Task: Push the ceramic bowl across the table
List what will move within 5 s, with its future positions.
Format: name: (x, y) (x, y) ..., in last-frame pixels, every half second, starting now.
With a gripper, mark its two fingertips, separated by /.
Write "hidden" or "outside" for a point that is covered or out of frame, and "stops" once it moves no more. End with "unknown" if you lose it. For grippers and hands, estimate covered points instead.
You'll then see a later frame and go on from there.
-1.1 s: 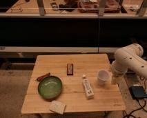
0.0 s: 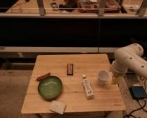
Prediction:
robot's right gripper: (112, 83)/(109, 70) (112, 83)/(109, 70) (112, 83)/(109, 70) (100, 77)/(96, 64) (70, 72)/(66, 60) (69, 72)/(65, 60) (66, 73)/(63, 64) (67, 76)/(67, 75) (63, 76)/(62, 75) (60, 76)/(59, 75) (53, 80)/(53, 79)

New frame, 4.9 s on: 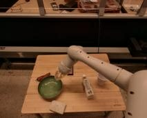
green ceramic bowl: (50, 88) (50, 88) (50, 88) (50, 88) (50, 88) (52, 87) (56, 85) (62, 82) (68, 79) (72, 77) (77, 76)
dark red rectangular snack bar: (70, 69) (70, 69) (70, 69) (70, 69) (70, 69) (70, 69) (70, 69) (70, 69) (72, 67) stops
robot's right gripper: (57, 78)/(56, 77) (51, 81)/(50, 80) (51, 82)/(51, 81) (53, 85)/(52, 85) (54, 85)/(53, 84) (55, 82)/(54, 81) (60, 79)/(59, 78) (66, 78)/(65, 77) (72, 73)/(71, 73) (76, 71)/(76, 71) (81, 72)/(80, 71)

